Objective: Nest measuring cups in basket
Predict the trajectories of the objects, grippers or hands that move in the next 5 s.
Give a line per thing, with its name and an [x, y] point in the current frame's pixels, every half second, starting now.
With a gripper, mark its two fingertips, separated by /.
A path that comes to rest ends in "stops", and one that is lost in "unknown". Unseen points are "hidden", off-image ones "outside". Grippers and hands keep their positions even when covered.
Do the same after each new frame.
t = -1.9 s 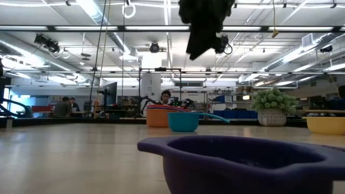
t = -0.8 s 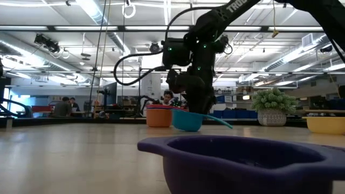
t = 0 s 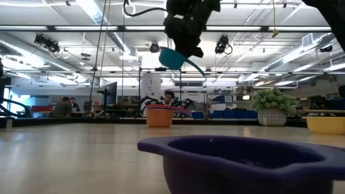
teal measuring cup: [175, 59] [165, 65] [161, 88] [162, 93] [162, 102] [162, 110] stops
robot's left gripper: outside outside outside outside outside outside [95, 7]/[95, 7] [104, 24]/[104, 23] [110, 22]/[110, 22] [109, 22]/[109, 22] [115, 20]/[115, 19]
robot's right gripper: [175, 66]/[175, 66] [165, 71]/[165, 71] [163, 92]/[164, 92] [163, 94]/[164, 95] [163, 94]/[164, 95] [163, 93]/[164, 94] [183, 47]/[183, 47] [241, 12]/[241, 12] [262, 14]/[262, 18] [305, 63]/[304, 66] [316, 103]/[314, 103]

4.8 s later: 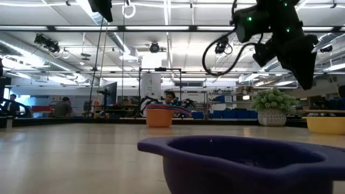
teal measuring cup: [162, 110] [162, 110] [162, 110] [162, 110] [162, 110] [162, 110] [162, 110] [168, 110] [173, 110] stops
yellow measuring cup: [328, 125] [323, 125] [319, 124] [274, 98] [229, 71] [211, 52] [211, 41] [211, 41] [208, 46] [195, 62] [179, 85]
stack of orange, blue and red measuring cups: [161, 116] [161, 116] [161, 116] [161, 116] [161, 116] [161, 116] [161, 116] [167, 116] [172, 116] stops
robot's left gripper: [111, 22]/[111, 21] [120, 18]/[120, 17] [120, 18]/[120, 17] [119, 21]/[119, 21] [112, 47]/[112, 47] [125, 77]/[125, 77] [137, 107]/[137, 107] [151, 114]/[151, 114] [155, 115]/[155, 115] [140, 74]/[140, 74] [126, 66]/[126, 66]
robot's right gripper: [310, 90]/[308, 91] [322, 117]/[321, 116] [308, 128]/[308, 127] [271, 107]/[271, 107] [220, 66]/[220, 66] [202, 53]/[202, 53] [210, 44]/[210, 44] [210, 44]/[210, 44] [209, 46]/[209, 46] [189, 61]/[189, 61] [173, 83]/[173, 83]

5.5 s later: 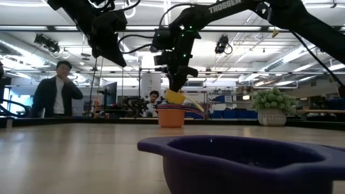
yellow measuring cup: [177, 98] [176, 98] [175, 104] [174, 108] stops
robot's left gripper: [125, 66]/[125, 66] [125, 66]/[125, 66] [125, 66]/[125, 66] [123, 68]/[123, 68] [145, 79]/[145, 79] [175, 103]/[175, 103] [191, 109]/[191, 109] [187, 111]/[187, 111] [185, 110]/[185, 110] stops
robot's right gripper: [171, 97]/[171, 96] [171, 97]/[170, 97] [172, 97]/[169, 96] [174, 80]/[173, 79] [194, 58]/[194, 58] [199, 86]/[199, 86] [192, 99]/[192, 99] [193, 107]/[193, 107] [190, 106]/[190, 106] [189, 107]/[189, 107] [191, 125]/[191, 125]

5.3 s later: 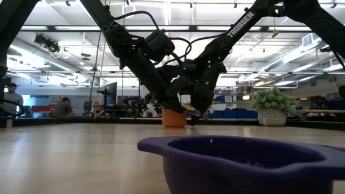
robot's left gripper: [182, 111]/[182, 111] [181, 112]/[181, 112] [176, 116]/[176, 116] [182, 112]/[182, 112] [154, 90]/[154, 90] [129, 47]/[129, 47] [102, 22]/[102, 22] [102, 23]/[102, 23] [106, 20]/[106, 20] [108, 18]/[108, 18] [108, 19]/[108, 19]
robot's right gripper: [191, 125]/[191, 125] [189, 124]/[189, 124] [199, 125]/[199, 125] [193, 122]/[193, 122] [217, 85]/[217, 85] [258, 32]/[258, 32] outside outside outside outside outside

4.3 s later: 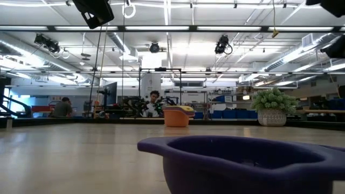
green measuring cup: hidden hidden hidden hidden hidden [234, 64] [215, 77] [195, 90] [183, 100] [182, 105] [181, 108]
robot's left gripper: [107, 18]/[107, 18] [108, 18]/[107, 18] [110, 19]/[110, 19] [112, 17]/[112, 17] [109, 27]/[109, 27] [110, 34]/[110, 33] [113, 33]/[113, 33] [117, 37]/[117, 37] [116, 38]/[116, 38] [113, 41]/[113, 41] [101, 43]/[101, 43]
robot's right gripper: outside outside outside outside [302, 64]/[300, 65] [207, 67]/[206, 67] [180, 82]/[180, 82] [178, 97]/[178, 97] [178, 96]/[177, 97] [179, 89]/[177, 90] [192, 29]/[192, 29]

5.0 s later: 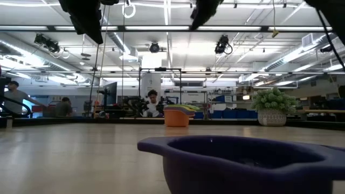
purple measuring cup: [249, 166] [249, 166] [249, 166] [249, 166] [249, 166] [272, 168] [301, 171] [312, 178] [323, 184] [321, 184] [308, 178]
robot's left gripper: [101, 43]/[101, 43] [116, 28]/[115, 19] [135, 29]/[127, 7] [151, 73]/[140, 48] [188, 105]/[187, 78] [181, 142]/[176, 116] [235, 120]/[257, 76] [299, 149]/outside [285, 176]/outside outside outside
robot's right gripper: [192, 29]/[192, 29] outside outside outside outside stops

